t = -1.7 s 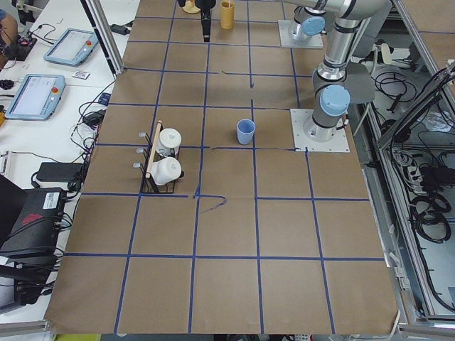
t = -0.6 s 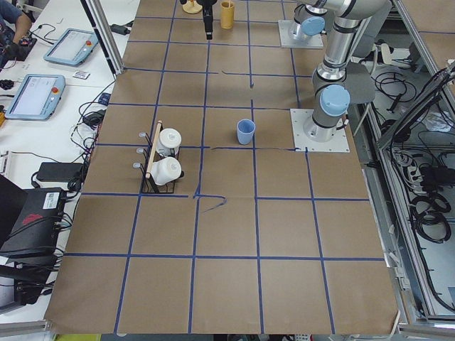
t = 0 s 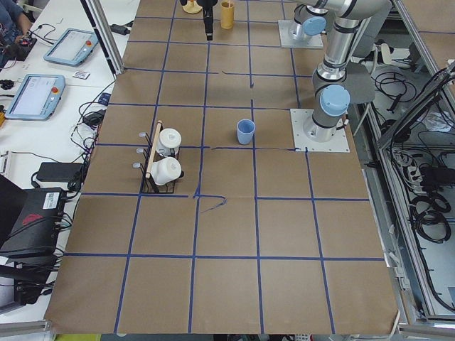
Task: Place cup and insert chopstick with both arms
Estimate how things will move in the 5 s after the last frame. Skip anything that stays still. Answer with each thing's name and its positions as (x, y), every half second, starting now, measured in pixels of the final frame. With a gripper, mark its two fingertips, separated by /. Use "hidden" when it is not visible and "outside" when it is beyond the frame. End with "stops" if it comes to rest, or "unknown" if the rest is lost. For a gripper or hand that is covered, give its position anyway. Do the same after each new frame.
robot's left gripper: (210, 41)/(209, 27) (210, 42)/(209, 28) (211, 44)/(211, 30) (212, 46)/(211, 32) (212, 46)/(211, 32) (213, 46)/(212, 32) (213, 47)/(212, 33) (216, 61)/(217, 48) (230, 104)/(230, 91) (242, 126)/(243, 113) (246, 129)/(246, 120)
robot's right gripper: outside outside outside outside outside outside outside outside outside outside (232, 0)/outside

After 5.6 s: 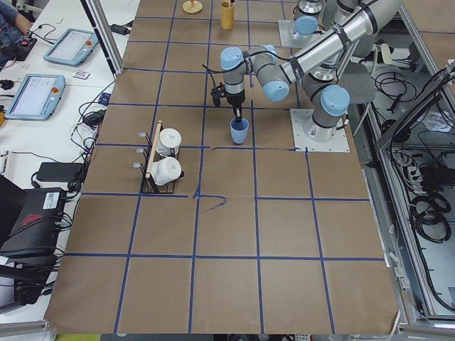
light blue cup: (239, 131) (220, 96) (215, 81) (213, 70) (212, 65) stops
robot's left gripper: (238, 122)/(238, 121) (218, 90)/(218, 89) (214, 62)/(214, 61) (212, 57)/(211, 56) (210, 58)/(210, 57) (208, 54)/(206, 45) (212, 51)/(209, 40) (223, 53)/(222, 40) (227, 52)/(227, 39) (220, 52)/(222, 37) (219, 51)/(221, 36)
robot's right gripper: (233, 4)/outside (233, 3)/outside (233, 3)/(221, 0) (231, 3)/(225, 2) (229, 2)/(226, 1) (228, 1)/(227, 1) outside outside outside outside outside

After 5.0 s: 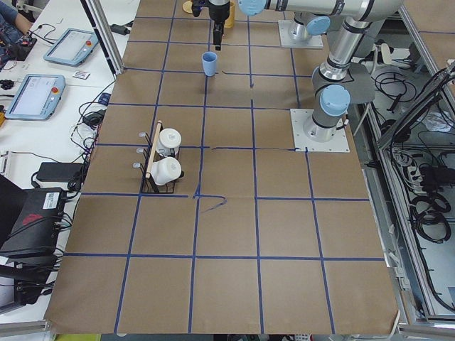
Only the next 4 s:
pink chopstick: hidden (211, 34) (210, 39) (210, 44) (208, 48) stops
robot's right gripper: outside (211, 15)/(210, 14) (209, 21)/(208, 20) (208, 28)/(207, 27) (207, 32)/(206, 31) (205, 33)/(200, 27) (205, 16)/(197, 8) outside outside

